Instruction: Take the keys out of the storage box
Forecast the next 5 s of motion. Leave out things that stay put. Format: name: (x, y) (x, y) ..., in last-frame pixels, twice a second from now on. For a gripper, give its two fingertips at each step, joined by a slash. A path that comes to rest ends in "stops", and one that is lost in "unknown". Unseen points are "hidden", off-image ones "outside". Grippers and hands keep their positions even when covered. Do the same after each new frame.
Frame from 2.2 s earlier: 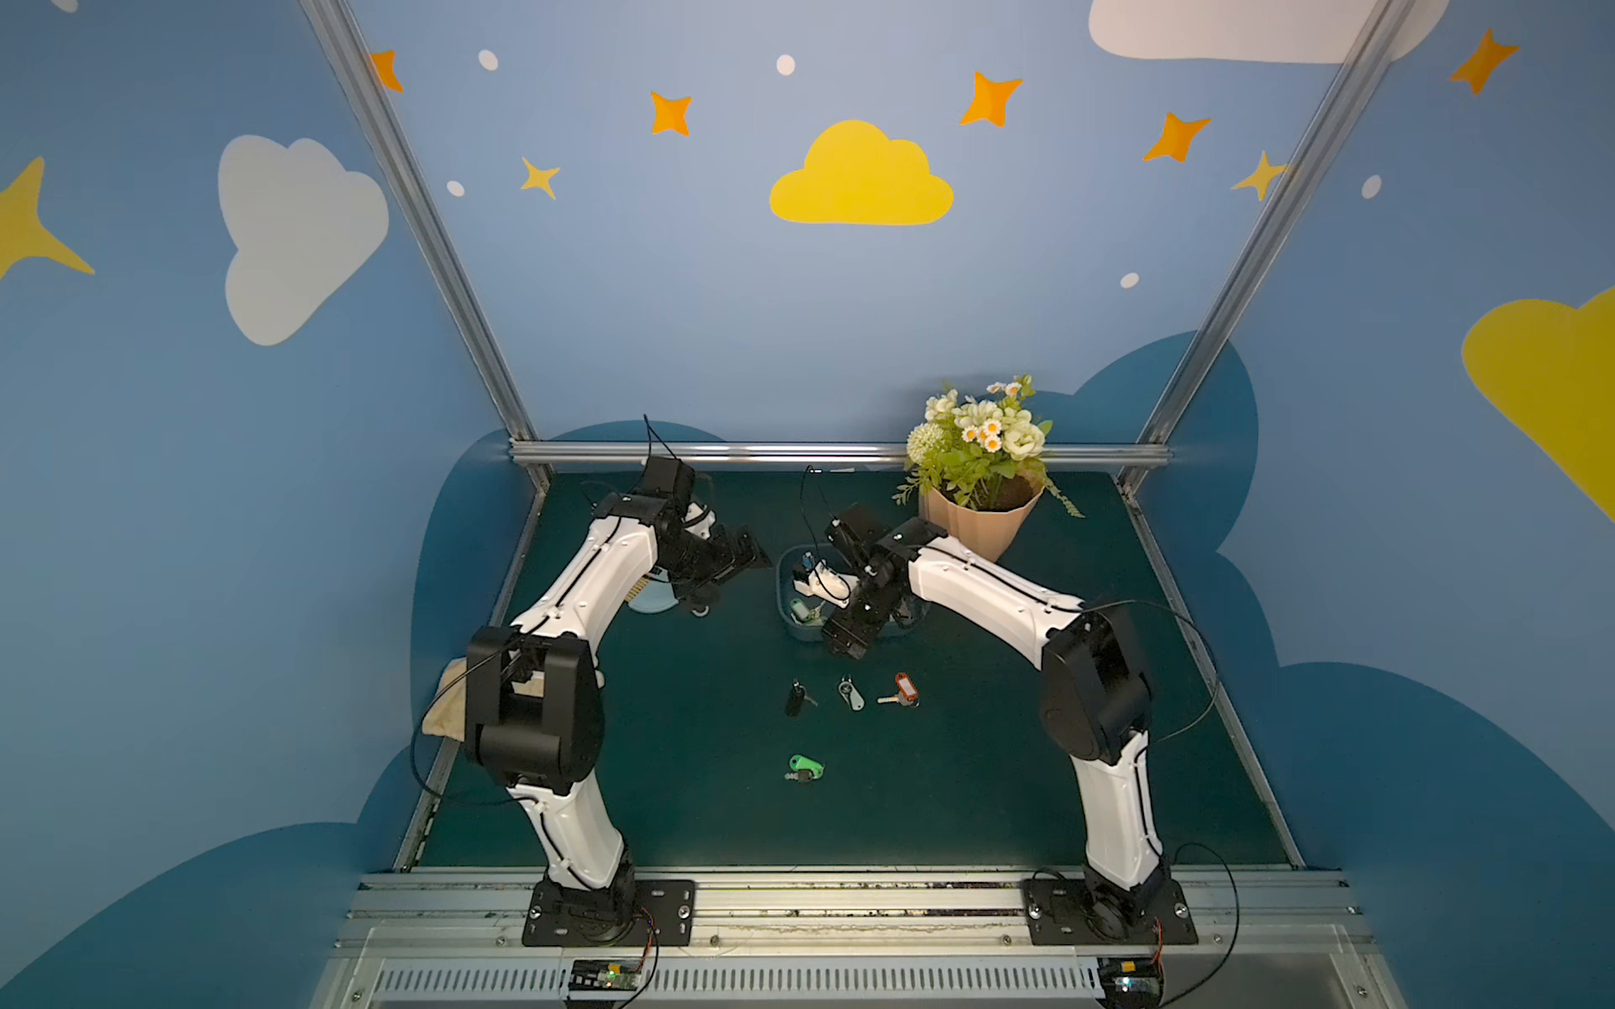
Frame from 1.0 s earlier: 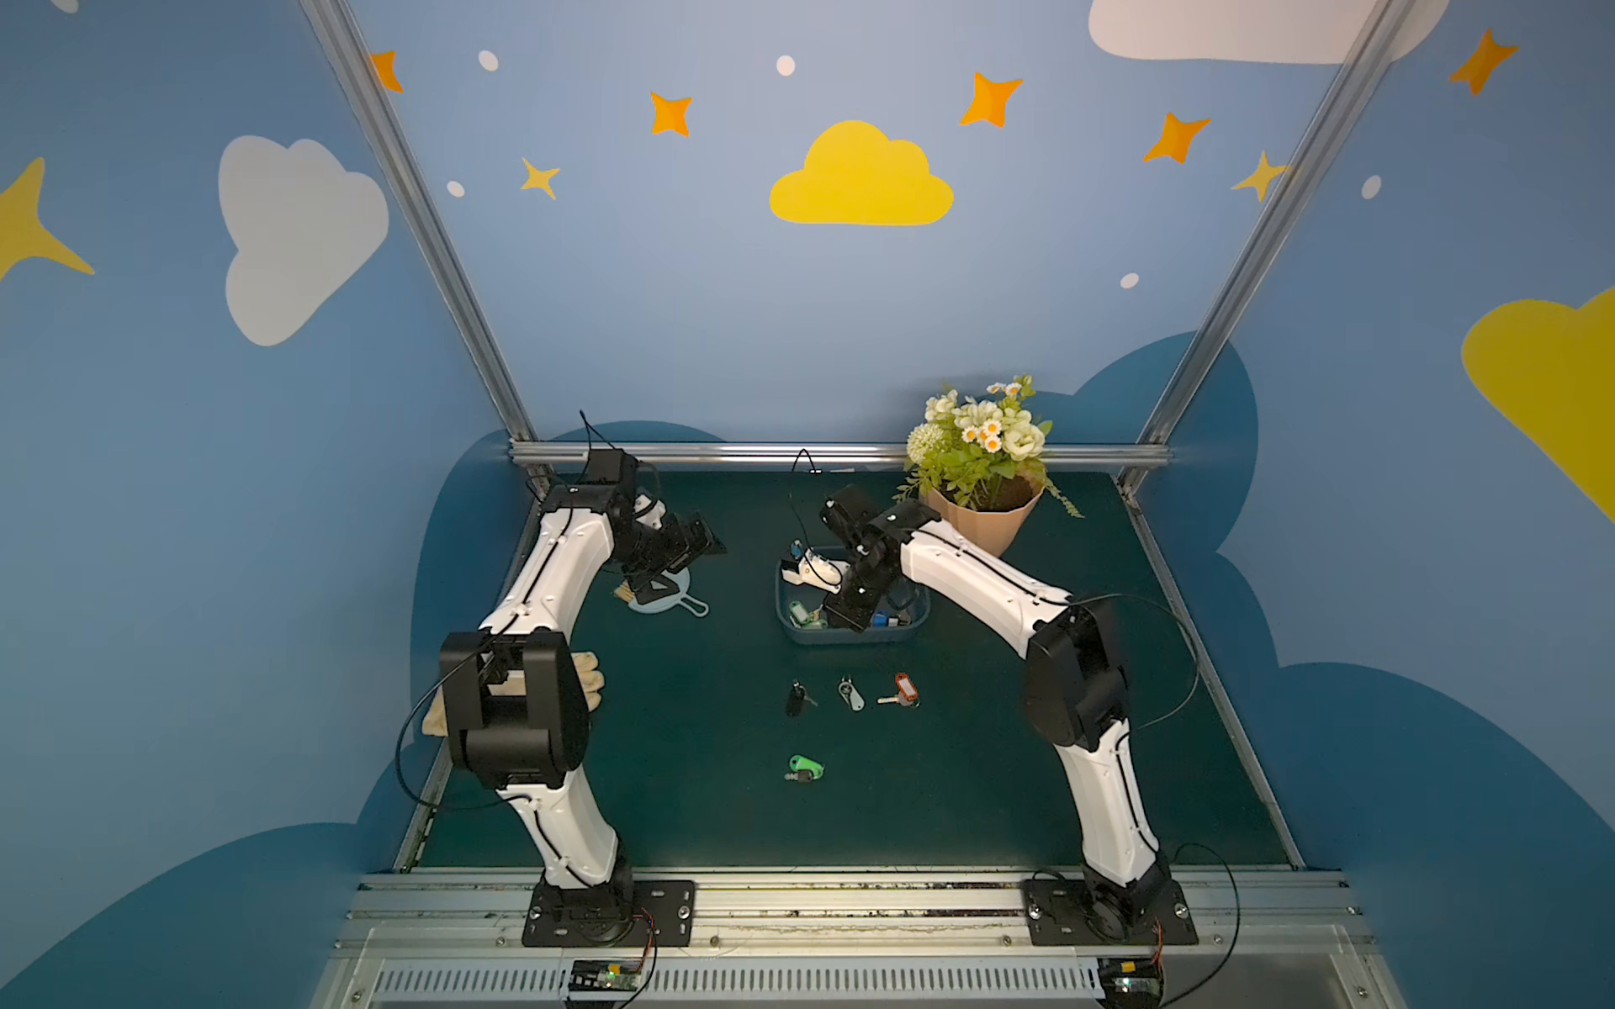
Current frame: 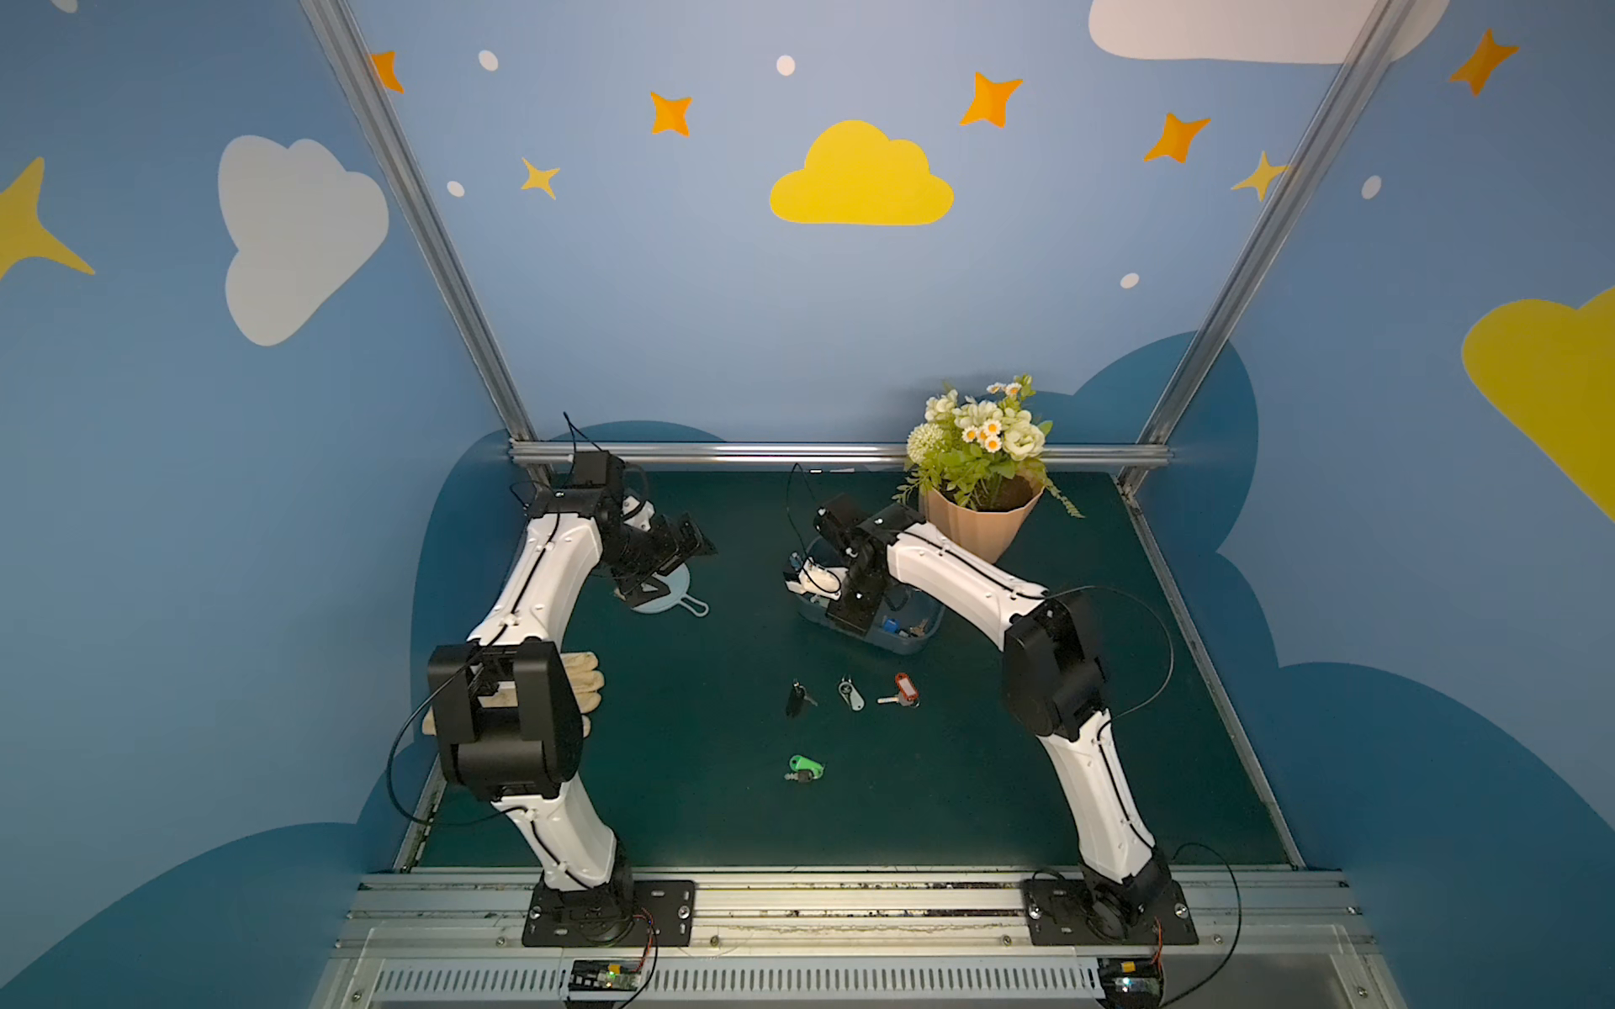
key with blue tag: (891, 623) (890, 602) (895, 609) (893, 603) (893, 603) (892, 602) (887, 599) (878, 588) (878, 590) (878, 590) hidden
key with black and white tag: (916, 628) hidden (908, 618) (906, 618) (906, 618) (905, 618) (900, 613) stops
left gripper: (714, 550)/(704, 535) (714, 550)/(703, 535) (713, 548)/(703, 533) (730, 538)/(720, 523) (785, 533)/(775, 518) (798, 554)/(788, 538) (811, 581)/(801, 564) (813, 588)/(803, 571) (794, 588)/(786, 573) (765, 565)/(755, 550) (750, 563)/(741, 547)
right gripper: (830, 618)/(855, 631) (830, 596)/(855, 603) (829, 610)/(853, 618) (848, 608)/(867, 620) (938, 576)/(950, 593) (921, 596)/(940, 613) (899, 586)/(909, 601) (887, 574)/(897, 589) (870, 582)/(883, 597) (828, 593)/(843, 603) (828, 600)/(843, 609)

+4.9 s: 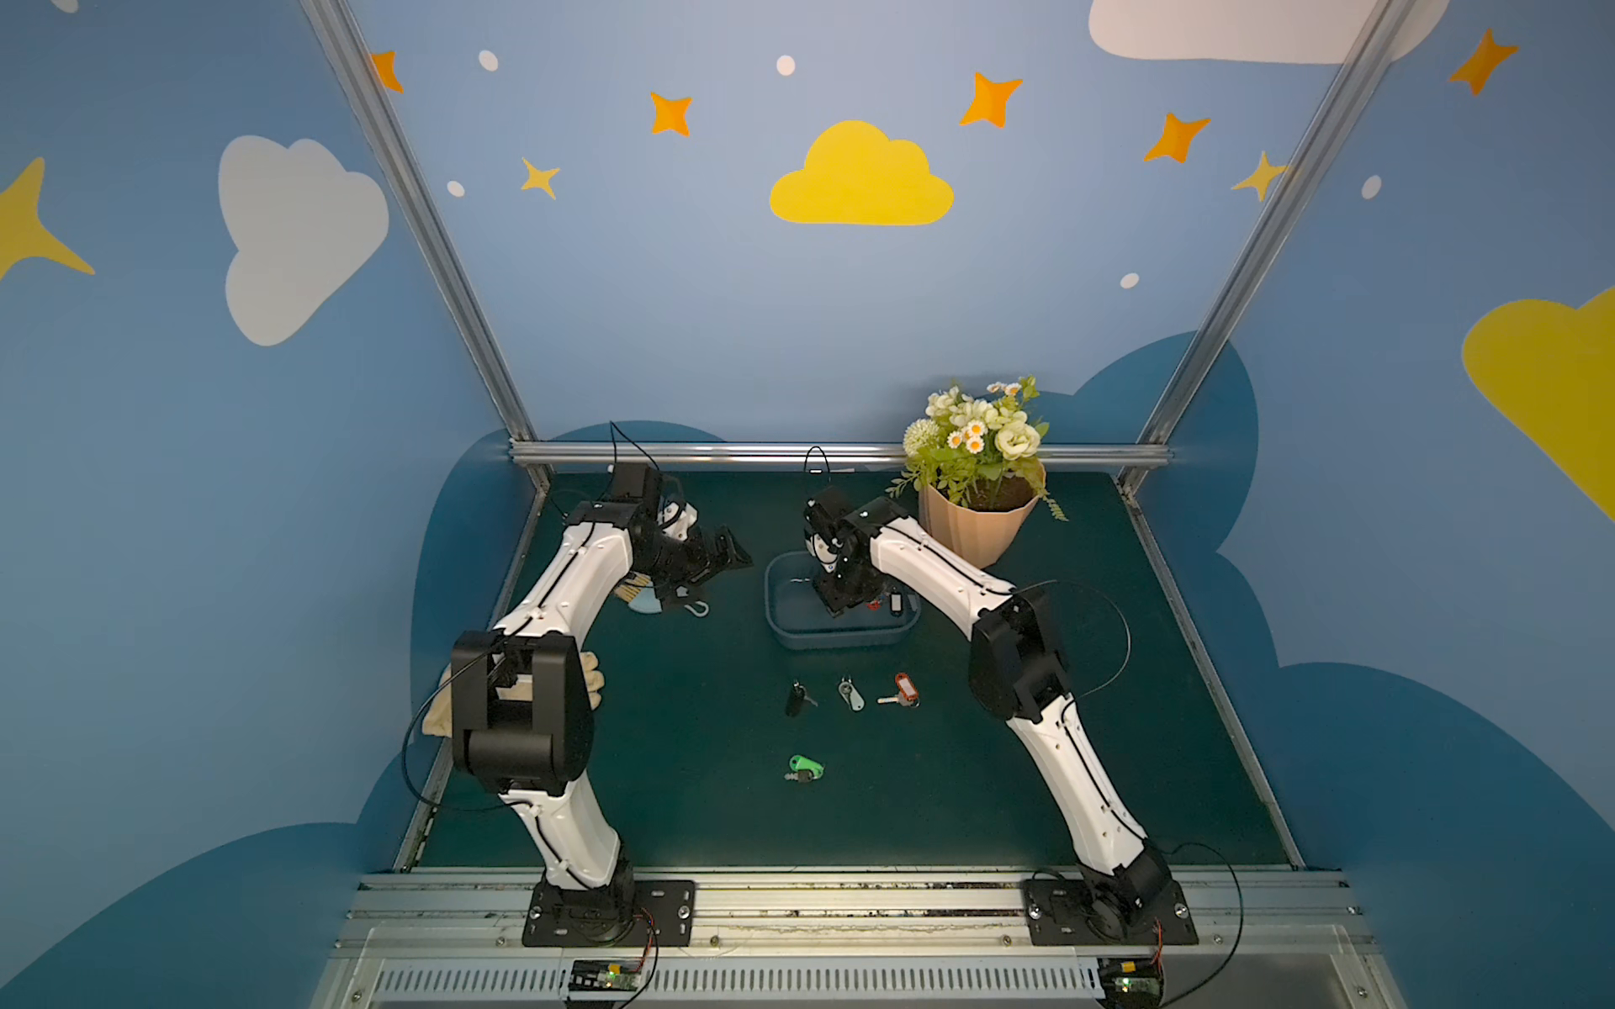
left gripper: (750, 563)/(742, 547) (750, 563)/(739, 547) (750, 560)/(739, 545) (750, 555)/(742, 540) (770, 557)/(762, 542) (766, 570)/(757, 555) (763, 574)/(753, 558) (761, 565)/(750, 550) (757, 551)/(750, 536) (760, 536)/(751, 521) (762, 527)/(753, 512)
right gripper: (828, 600)/(843, 610) (830, 600)/(845, 605) (833, 603)/(843, 605) (863, 600)/(871, 603) (865, 744)/(873, 747) (862, 755)/(869, 757) (860, 755)/(873, 760) (848, 664)/(864, 675) (838, 603)/(853, 613) (855, 603)/(870, 608) (865, 603)/(879, 605)

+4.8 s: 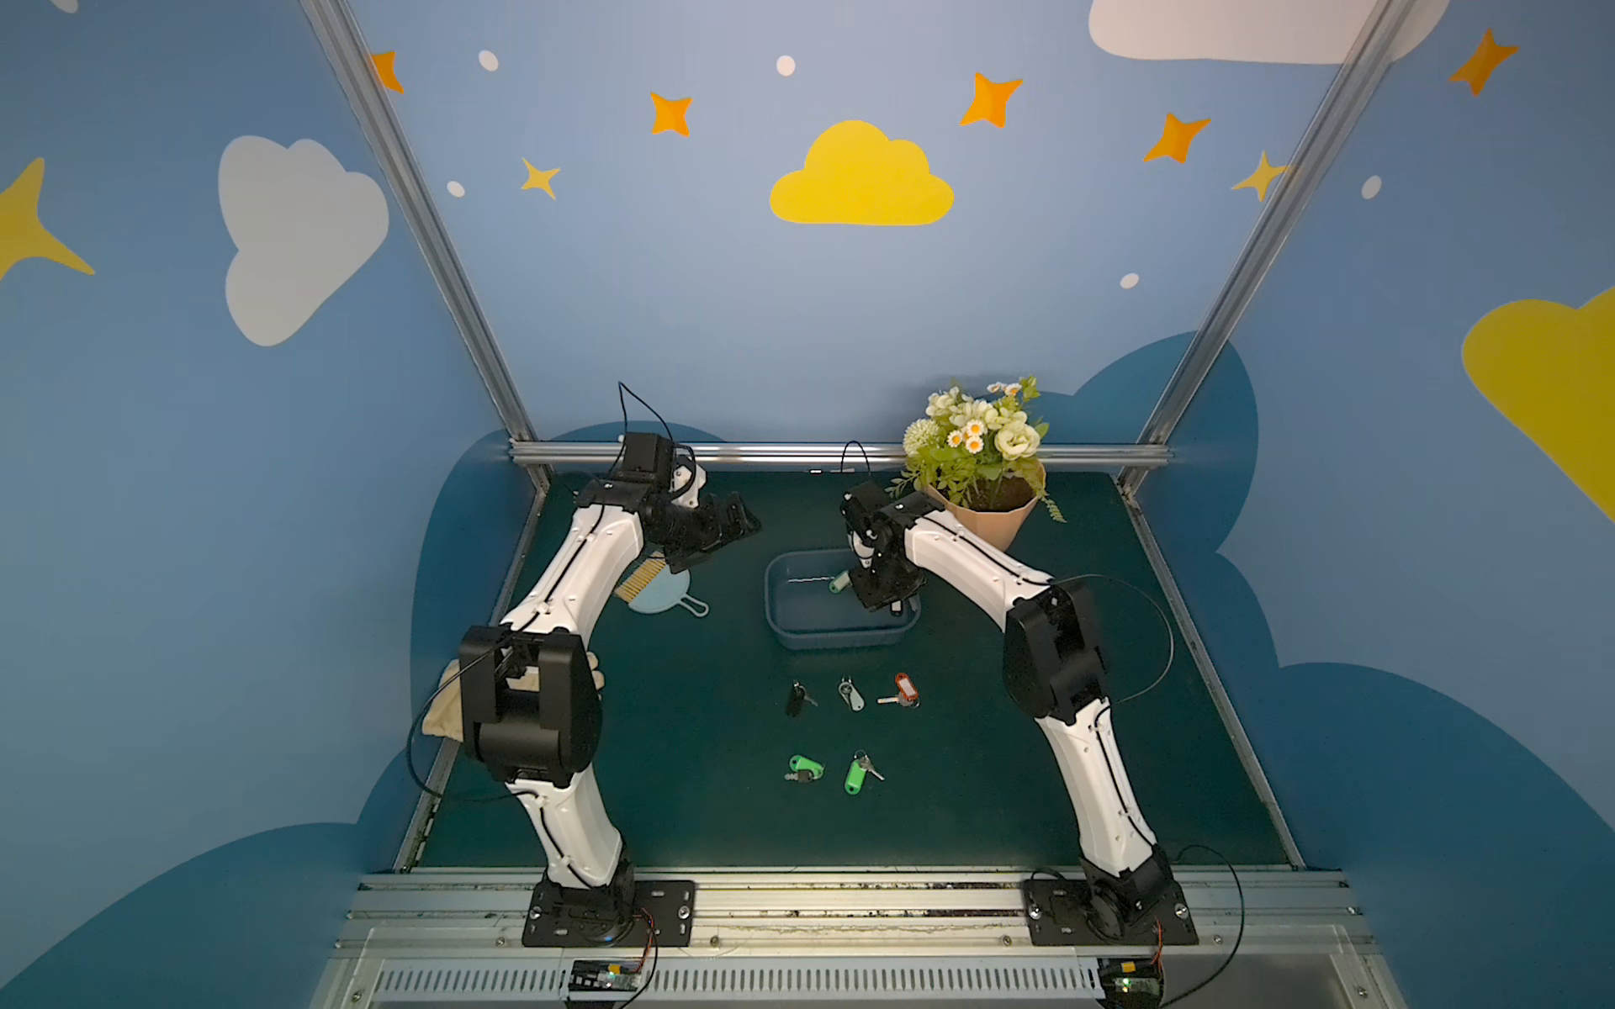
left gripper: (762, 527)/(752, 512) (762, 527)/(754, 512) (781, 520)/(774, 505) (814, 526)/(808, 511) (841, 541)/(837, 526) (852, 563)/(852, 549) (859, 584)/(865, 574) (865, 594)/(876, 589) (865, 594)/(879, 593) (865, 589)/(881, 593) (859, 586)/(867, 586)
right gripper: (865, 603)/(881, 605) (865, 603)/(876, 603) (879, 606)/(888, 610) (901, 687)/(908, 692) (911, 748)/(918, 753) (914, 750)/(926, 757) (932, 706)/(951, 718) (956, 644)/(976, 661) (954, 641)/(974, 656) stops

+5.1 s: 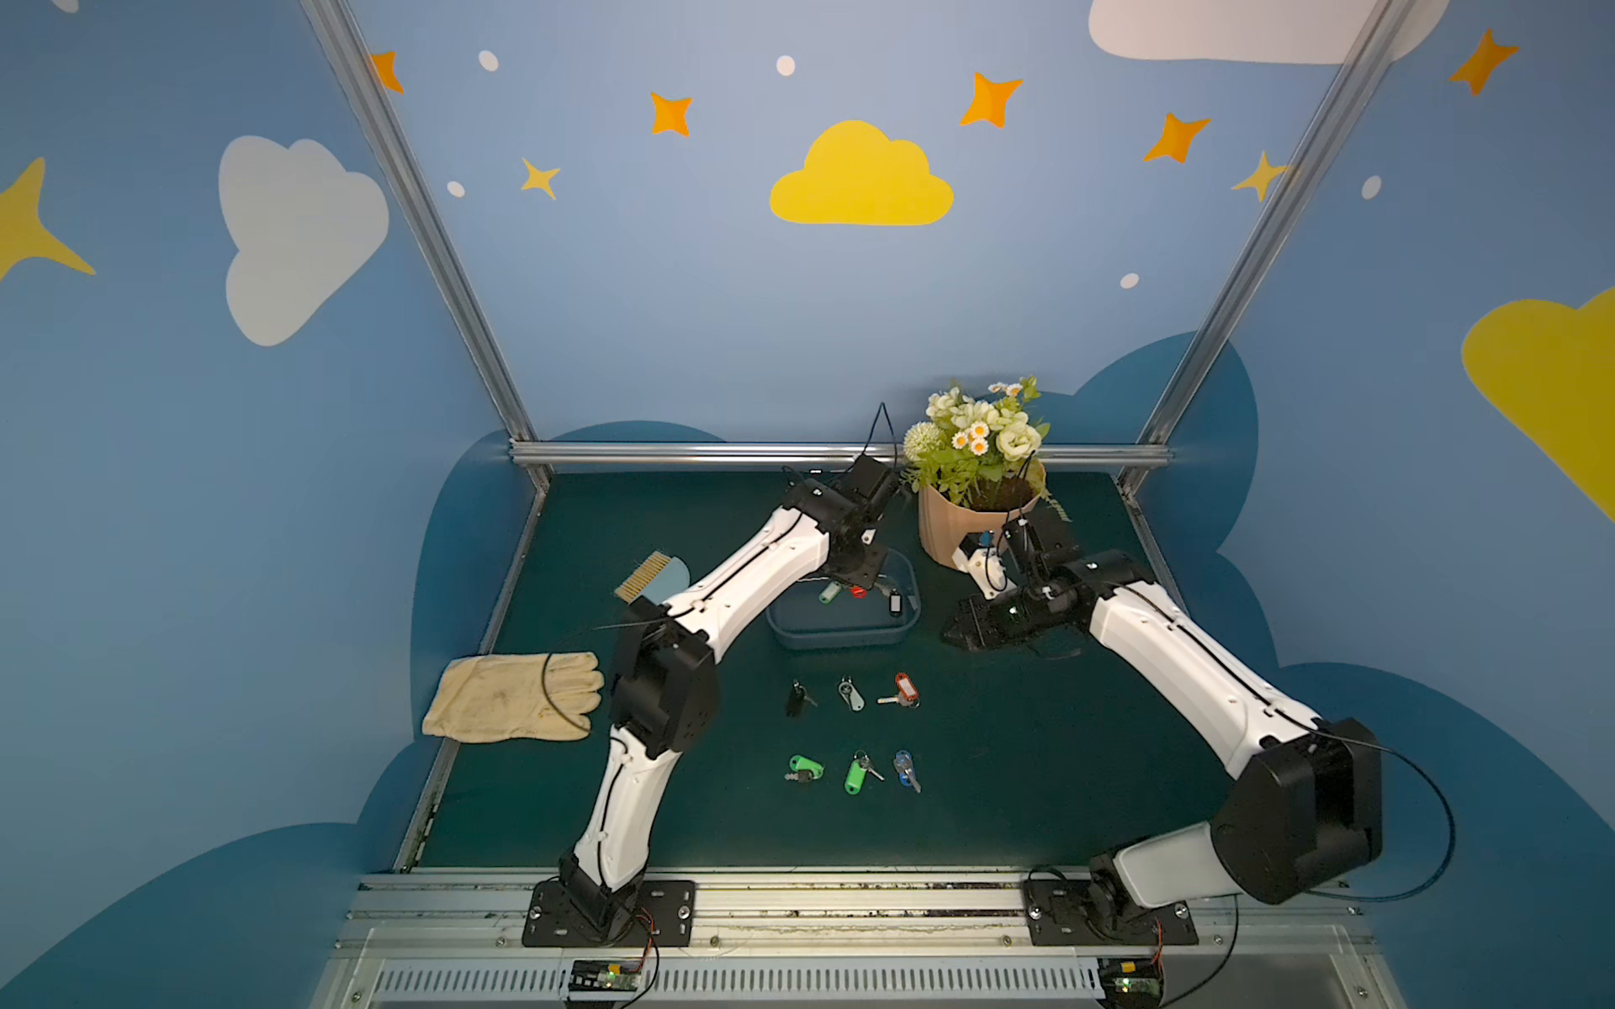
key with red tag: (858, 590) (815, 719) (783, 777) hidden (807, 815) (803, 829) (798, 849) stops
left gripper: (858, 585)/(865, 585) (810, 714)/(818, 711) (786, 776)/(794, 773) (793, 799)/(800, 797) (801, 810)/(809, 807) (801, 823)/(810, 820) (800, 837)/(810, 834) (797, 845)/(807, 842) (797, 843)/(807, 843) (793, 835)/(810, 838) (790, 809)/(815, 812)
right gripper: (944, 633)/(964, 648) (926, 580)/(941, 600) (876, 590)/(893, 608) (858, 589)/(875, 605) (855, 591)/(873, 607) (856, 598)/(874, 612) (858, 605)/(876, 618) (860, 608)/(878, 620) stops

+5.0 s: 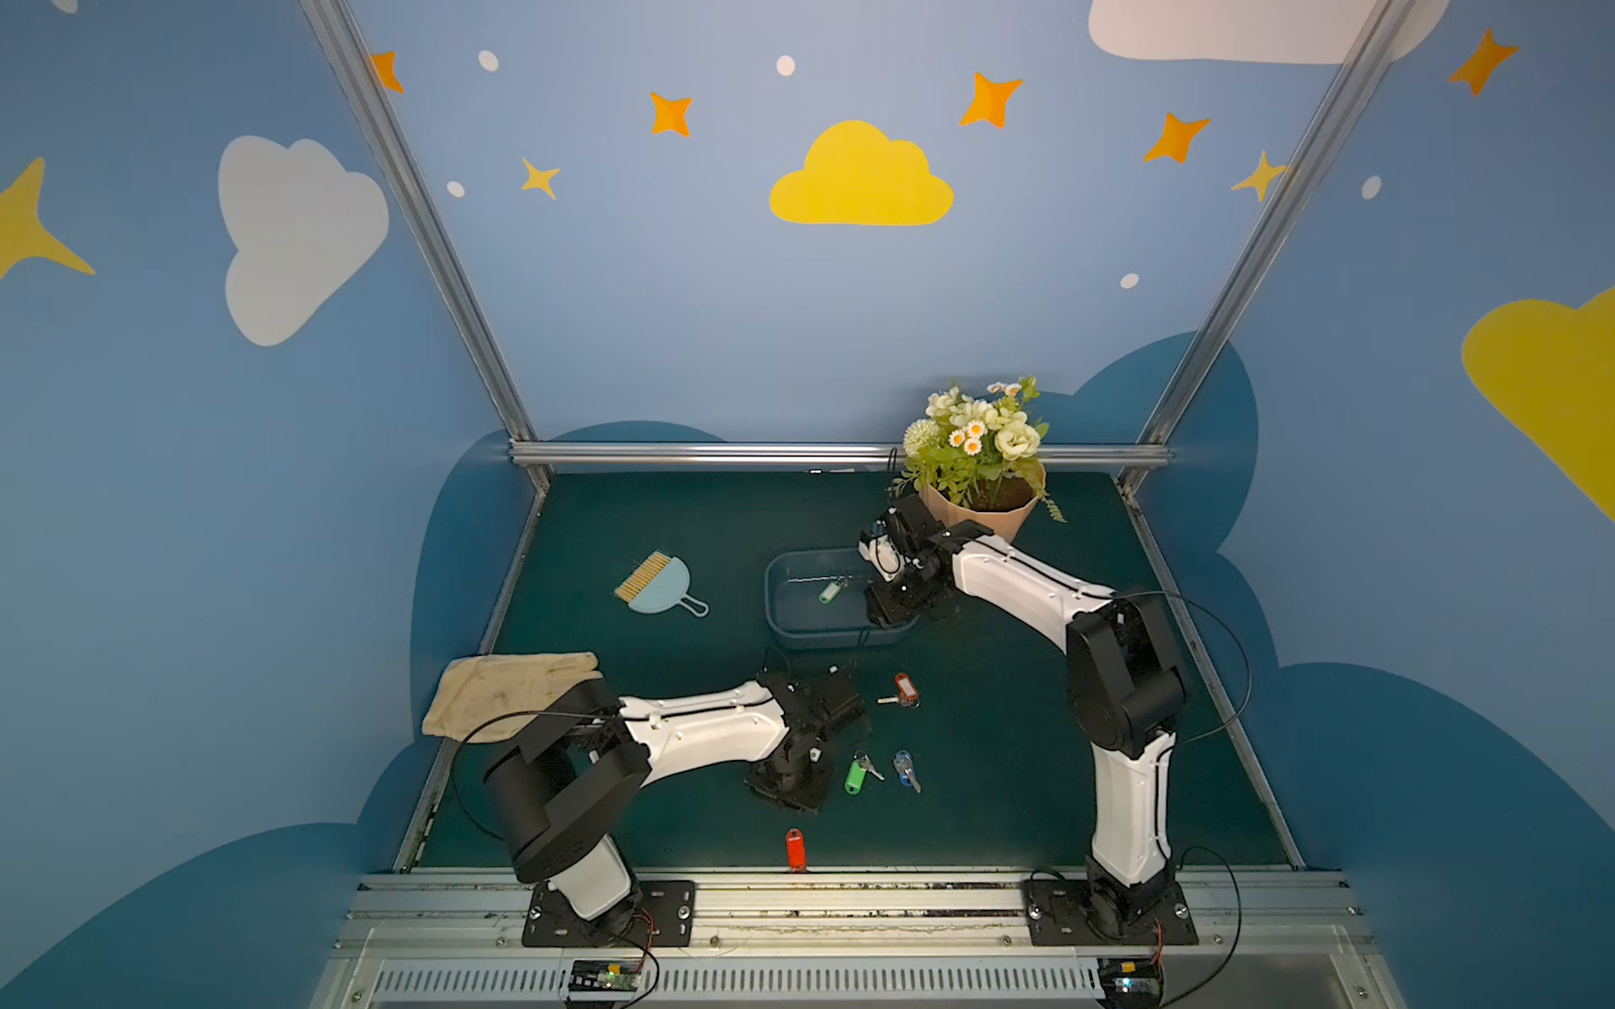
left gripper: (790, 807)/(815, 810) (792, 818)/(817, 822) (794, 851)/(816, 859) (792, 864)/(815, 874) (788, 855)/(815, 862) (787, 812)/(815, 818) (797, 693)/(803, 658) (780, 624)/(780, 576) (770, 604)/(770, 558) stops
right gripper: (868, 615)/(883, 626) (868, 615)/(883, 626) (868, 628)/(883, 638) (870, 631)/(885, 642) (873, 624)/(888, 635) (881, 619)/(896, 629) (863, 604)/(878, 616) (842, 598)/(857, 609) stops

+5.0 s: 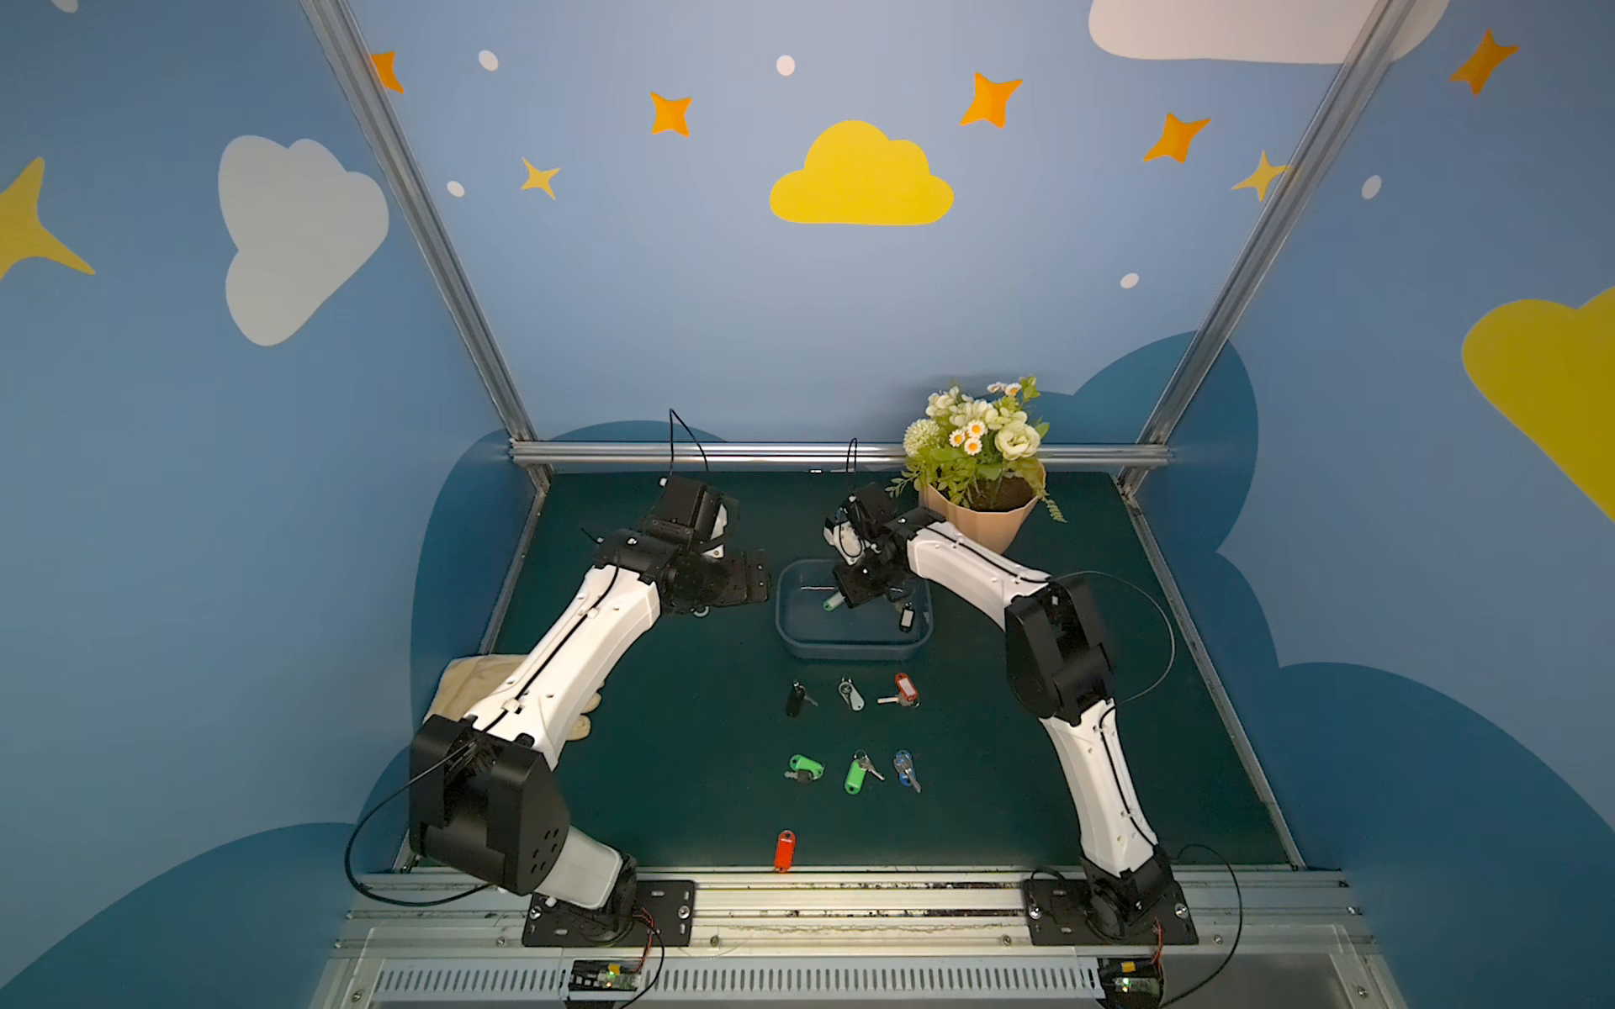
key with light green tag: (835, 600) (841, 682) (856, 754) (873, 816) hidden (871, 820) stops
left gripper: (767, 600)/(765, 557) (775, 597)/(772, 552) (778, 595)/(776, 551) (780, 599)/(777, 554) (780, 610)/(777, 567) (780, 603)/(777, 560) (780, 601)/(777, 560) (776, 600)/(776, 558) (775, 589)/(775, 547) (775, 571)/(775, 532) (773, 544)/(773, 496)
right gripper: (843, 598)/(850, 603) (845, 672)/(852, 677) (857, 743)/(865, 747) (873, 808)/(881, 811) (866, 824)/(874, 826) (865, 808)/(873, 811) (865, 818)/(875, 821) (859, 829)/(874, 837) (855, 762)/(873, 772) (855, 655)/(873, 667) (851, 605)/(869, 616)

